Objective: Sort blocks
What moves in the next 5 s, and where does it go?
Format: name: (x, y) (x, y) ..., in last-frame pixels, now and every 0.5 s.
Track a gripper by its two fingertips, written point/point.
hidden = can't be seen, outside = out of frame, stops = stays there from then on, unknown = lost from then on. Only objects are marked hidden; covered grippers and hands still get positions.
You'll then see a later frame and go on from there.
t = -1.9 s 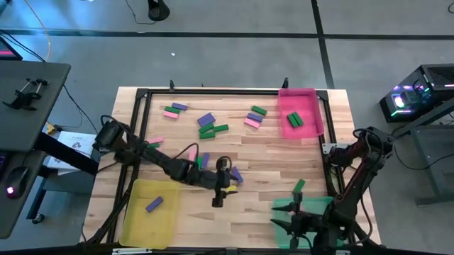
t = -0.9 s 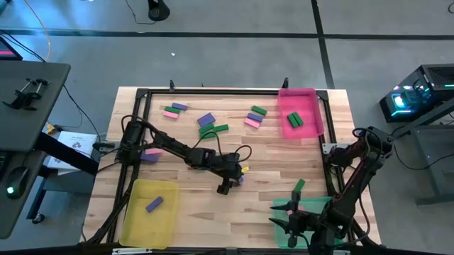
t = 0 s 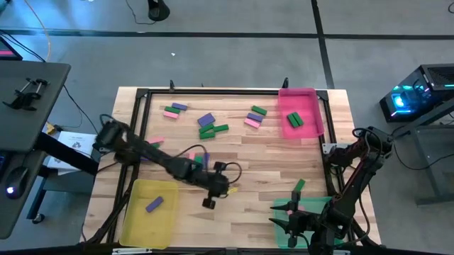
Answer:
robot's left gripper: (228, 188)/(227, 192) (190, 205)/(190, 209) (162, 209)/(163, 213) (153, 196)/(160, 205) (180, 168)/(188, 177) (202, 153)/(210, 161) (184, 147)/(192, 153) (188, 151)/(194, 155) (191, 152)/(192, 153) (194, 160)/(194, 161) (187, 156)/(186, 164)

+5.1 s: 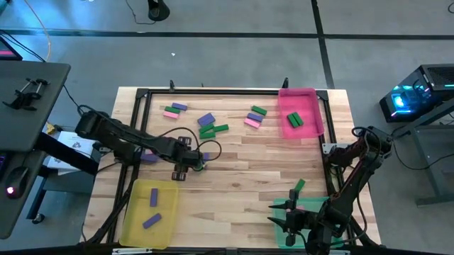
pink block: hidden hidden hidden hidden hidden hidden (236, 186) (239, 197) (255, 205) (284, 218) (301, 228)
robot's left gripper: (188, 155)/(186, 164) (188, 157)/(185, 166) (184, 156)/(184, 162) (170, 149)/(175, 158) (175, 154)/(176, 156) (222, 157)/(223, 160) (237, 191)/(236, 195) (241, 195)/(240, 199) (242, 192)/(240, 200) (238, 187)/(237, 197) (231, 183)/(232, 192)
robot's right gripper: (267, 216)/(268, 207) (267, 216)/(268, 207) (267, 216)/(268, 207) (267, 216)/(268, 207) (267, 216)/(268, 206) (255, 201)/(257, 193) (238, 199)/(243, 188) (232, 204)/(236, 191) (246, 203)/(247, 199) (296, 224)/(297, 221) (310, 234)/(311, 226)

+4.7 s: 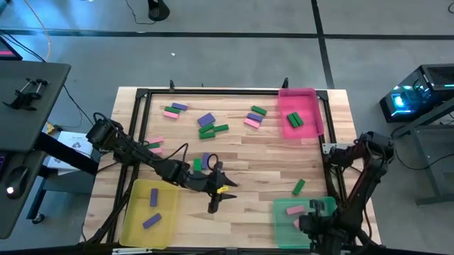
pink block: (298, 224) (303, 232) hidden (306, 234) stops
green block: (151, 146) (151, 146) hidden (151, 146) hidden hidden hidden hidden hidden hidden (233, 152)
robot's left gripper: (238, 186)/(237, 196) (215, 176)/(217, 184) (166, 150)/(173, 154) (159, 144)/(159, 144) (154, 144)/(154, 144) (167, 146)/(167, 146) (182, 139)/(183, 139) (172, 124)/(179, 127) (170, 127)/(178, 130) (180, 129)/(182, 130) (230, 144)/(231, 146)
robot's right gripper: (306, 231)/(306, 224) (311, 234)/(311, 226) (286, 225)/(286, 216) (276, 209)/(278, 201) (275, 209)/(277, 201) (275, 209)/(277, 201) (275, 209)/(277, 201) (275, 209)/(277, 201) (275, 210)/(277, 202) (273, 208)/(275, 200) (267, 189)/(272, 180)

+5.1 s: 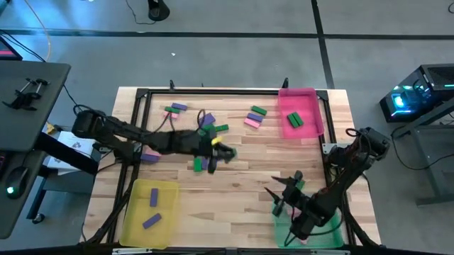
green block: (233, 152) (247, 179) (250, 186) (265, 173) hidden hidden hidden hidden hidden (300, 118) (300, 118)
robot's left gripper: (234, 151)/(234, 154) (249, 178)/(249, 181) (253, 184)/(252, 187) (249, 178)/(248, 186) (244, 187)/(244, 197) (242, 192)/(242, 201) (242, 192)/(241, 202) (242, 192)/(241, 201) (233, 174)/(236, 182) (206, 142)/(211, 148) (181, 123)/(187, 127)
robot's right gripper: (264, 186)/(270, 176) (242, 188)/(248, 174) (240, 188)/(242, 182) (260, 169)/(261, 166) (292, 128)/(294, 126) (300, 122)/(302, 121) (302, 127)/(306, 125) (303, 120)/(309, 117) (292, 111)/(298, 108) (263, 140)/(266, 134) (265, 169)/(266, 163)

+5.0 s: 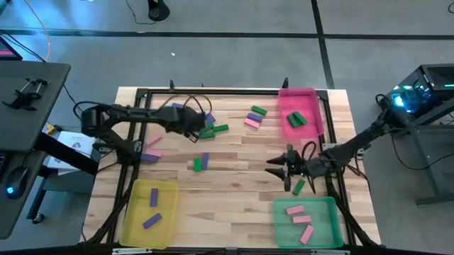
robot's left gripper: (181, 123)/(187, 127) (173, 114)/(180, 117) (182, 105)/(191, 108) (184, 107)/(193, 109) (186, 105)/(194, 110) (186, 99)/(188, 103) (185, 100)/(188, 109) (183, 99)/(184, 109) (186, 99)/(188, 104) (187, 99)/(188, 102) (181, 99)/(184, 105)

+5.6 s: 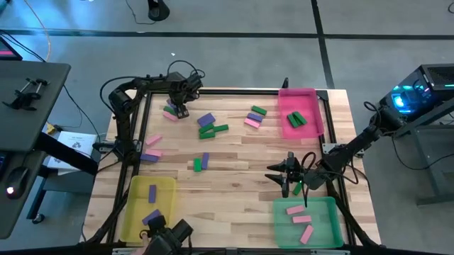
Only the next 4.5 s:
purple block: (173, 104) (172, 105) (172, 106) (170, 107) (171, 108) hidden hidden hidden hidden (166, 228)
robot's left gripper: (174, 102)/(177, 110) (180, 105)/(183, 111) (175, 102)/(178, 109) (173, 105)/(175, 111) (177, 107)/(177, 107) (195, 106)/(195, 107) (183, 169)/(183, 170) (164, 208)/(164, 209) (164, 217)/(165, 220) (159, 211)/(160, 217)

